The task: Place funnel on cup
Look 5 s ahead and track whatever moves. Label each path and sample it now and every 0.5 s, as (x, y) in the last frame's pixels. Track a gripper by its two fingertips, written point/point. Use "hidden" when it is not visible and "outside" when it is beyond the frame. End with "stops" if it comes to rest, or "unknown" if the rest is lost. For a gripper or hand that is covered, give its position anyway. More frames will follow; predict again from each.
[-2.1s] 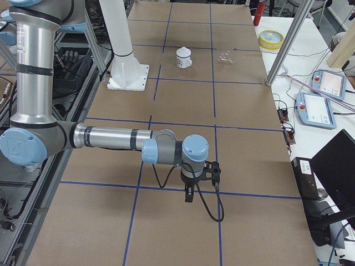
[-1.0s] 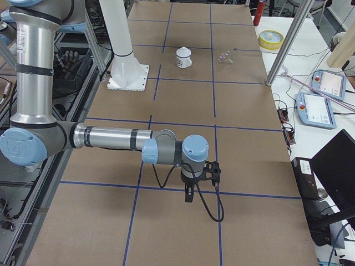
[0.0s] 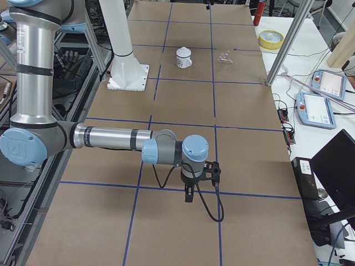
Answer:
white cup lid with knob: (184, 52) (184, 52) (184, 52) (184, 52) (184, 52) (184, 52) (184, 52) (184, 52) (184, 52) (184, 49) (185, 44)
robot's left gripper: (211, 8)/(207, 13) (199, 23)/(198, 28) (189, 34)/(189, 41) (186, 44)/(186, 51) (185, 46)/(186, 53) (184, 48)/(184, 53) (183, 49)/(183, 54) (183, 50)/(183, 53) (183, 49)/(183, 53) (183, 50)/(183, 52) (182, 46)/(182, 49)

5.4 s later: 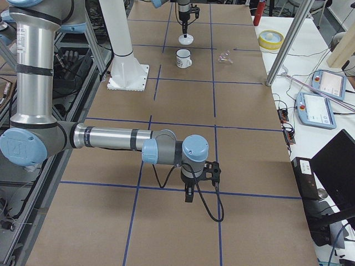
white cup lid with knob: (186, 39) (187, 44) (189, 48) stops
clear glass funnel: (224, 58) (224, 58) (224, 58) (224, 58) (224, 58) (224, 58) (224, 58) (224, 57) (225, 55) (224, 52) (218, 40)
robot's left gripper: (185, 37)/(185, 40) (186, 40)/(185, 42) (188, 46)/(187, 49) (189, 47)/(188, 51) (197, 39)/(196, 45) (210, 37)/(216, 40) (217, 52)/(225, 52) (219, 58)/(228, 57) (223, 58)/(228, 58) (228, 54)/(228, 54) (221, 41)/(221, 41)

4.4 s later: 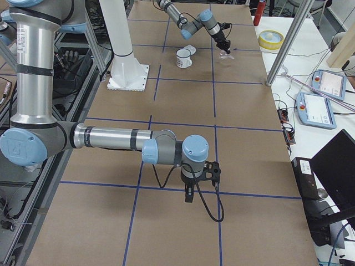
clear glass funnel: (225, 54) (219, 42) (204, 39) (188, 38) (183, 40) (182, 43) (181, 46) (181, 47) (182, 49) stops
robot's left gripper: (227, 56)/(228, 56) (223, 44)/(223, 44) (209, 31)/(210, 31) (190, 39)/(191, 40) (183, 43)/(183, 44) (183, 47)/(184, 48) (182, 50)/(182, 51) (182, 52)/(182, 53) (185, 53)/(185, 55) (186, 48)/(187, 57) (191, 40)/(191, 49)

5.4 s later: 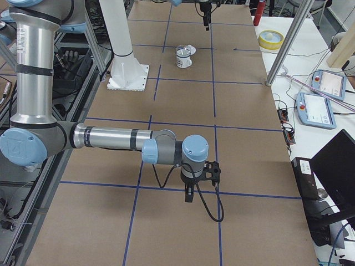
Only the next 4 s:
robot's left gripper: (208, 26)/(206, 33) (220, 7)/(218, 13) outside/(207, 1) outside stops

